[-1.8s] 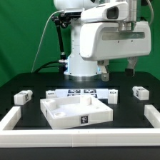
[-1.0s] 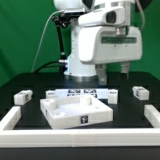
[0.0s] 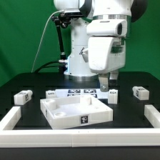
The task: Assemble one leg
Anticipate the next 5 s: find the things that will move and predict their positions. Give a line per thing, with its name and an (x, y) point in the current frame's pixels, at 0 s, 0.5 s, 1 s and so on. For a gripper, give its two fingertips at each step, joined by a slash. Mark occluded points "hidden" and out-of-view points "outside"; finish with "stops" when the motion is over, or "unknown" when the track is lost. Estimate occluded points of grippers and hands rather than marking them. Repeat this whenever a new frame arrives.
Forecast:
white square tabletop: (76, 111) (76, 111) (76, 111) (76, 111) (76, 111) (76, 111) (76, 111) (76, 112) (74, 113) (76, 114) (94, 115)
gripper: (106, 91)/(112, 87) (104, 94)/(102, 90) (100, 95)/(98, 90) (82, 97)/(74, 91) (78, 98)/(71, 91) (73, 101)/(68, 93) (68, 108)/(64, 99) (65, 106)/(63, 101) (64, 104)/(64, 103) (65, 104)/(64, 103) (83, 105)/(82, 104)

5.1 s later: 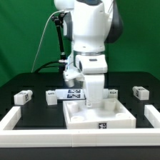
white square tabletop: (98, 115) (108, 117) (118, 119) (122, 120) stops
gripper: (88, 106)/(88, 105) (105, 109)/(104, 108) (115, 109)/(115, 108) (116, 112)/(113, 105) (117, 113)/(113, 104) (122, 87)/(121, 82) (121, 84)/(124, 80) (123, 83)/(139, 80) (129, 83)/(148, 81) (130, 82)/(148, 81) (128, 84)/(147, 84)

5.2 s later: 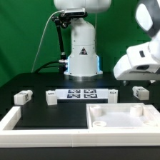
white table leg: (141, 93) (141, 93) (141, 93) (141, 93) (141, 93) (142, 93) (141, 86) (142, 77) (143, 70) (144, 66) (148, 67)
gripper: (129, 85)/(147, 84) (131, 88)/(149, 88) (134, 88)/(152, 88) (132, 91)/(149, 91) (135, 92)/(148, 92) (138, 92)/(145, 92) (136, 83)/(143, 83) (135, 69)/(143, 69) (134, 73)/(142, 73) (138, 65)/(146, 64) (145, 66)/(153, 65)

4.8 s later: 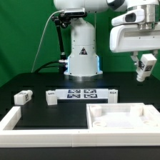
white table leg: (146, 67) (150, 68) (151, 74) (152, 80) (153, 87) (153, 97) (152, 104) (150, 109) (149, 110) stops
gripper: (141, 66)/(149, 65) (145, 68)/(153, 66) (142, 76)/(151, 75) (146, 77)/(155, 76) (147, 85)/(156, 84) (147, 97)/(157, 96) (146, 103)/(156, 102) (145, 108)/(154, 106) (142, 108)/(152, 107) (136, 109)/(158, 106) (135, 103)/(158, 100)

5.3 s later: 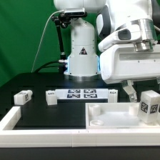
gripper: (139, 101)/outside (139, 105)/outside (141, 104)/(158, 98) (145, 103)/(154, 99) (142, 103)/(155, 101) (143, 102)/(156, 103) (145, 101)/(156, 104) (142, 100)/outside (139, 102)/outside (138, 107)/outside (144, 106)/(159, 101)

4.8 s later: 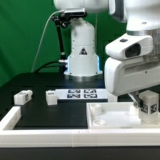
gripper: (140, 107)/outside (145, 105)/(157, 102) (142, 104)/(156, 104) (144, 104)/(156, 106) (147, 103)/(156, 106) (140, 103)/outside (142, 105)/outside (138, 110)/outside (144, 109)/(155, 106) (142, 108)/(155, 107) (141, 107)/(154, 108)

